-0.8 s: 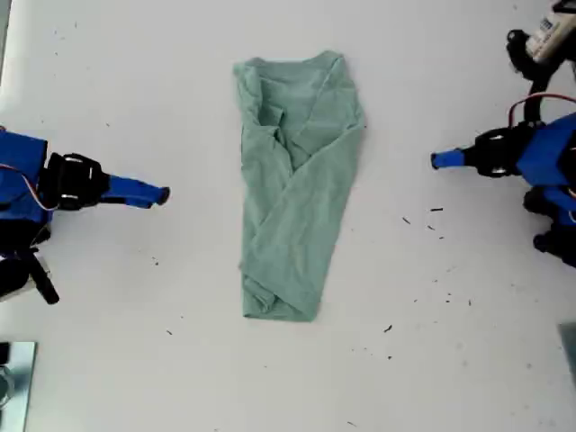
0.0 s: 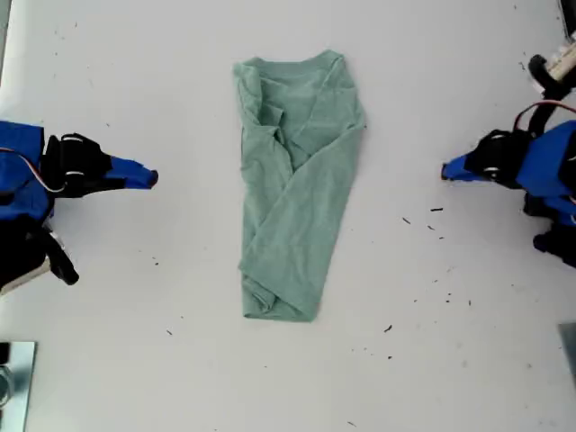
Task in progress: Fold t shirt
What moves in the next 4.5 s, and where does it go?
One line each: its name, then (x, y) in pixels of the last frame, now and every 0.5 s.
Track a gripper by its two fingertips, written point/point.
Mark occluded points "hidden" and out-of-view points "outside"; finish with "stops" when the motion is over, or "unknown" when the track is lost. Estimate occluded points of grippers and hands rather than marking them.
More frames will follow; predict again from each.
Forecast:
green t-shirt: (296, 176) (296, 176) (296, 176) (296, 176) (296, 176) (299, 186) (303, 215) (305, 196) (306, 182) (305, 182)
robot's left gripper: (159, 188)/(159, 188) (150, 222)/(150, 222) (191, 272)/(175, 268) (230, 291)/(199, 278) (256, 302)/(229, 291) (275, 307)/(274, 307) (280, 338)/(279, 337) (281, 318)/(281, 317) (269, 156)/(235, 155) (182, 175)/(175, 176)
robot's right gripper: (449, 174)/(446, 172) (429, 205)/(426, 205) (364, 235)/(346, 242) (348, 255)/(309, 273) (332, 280)/(301, 299) (329, 285)/(325, 287) (338, 321)/(336, 324) (329, 267)/(327, 269) (351, 105)/(319, 111) (454, 127)/(435, 124)

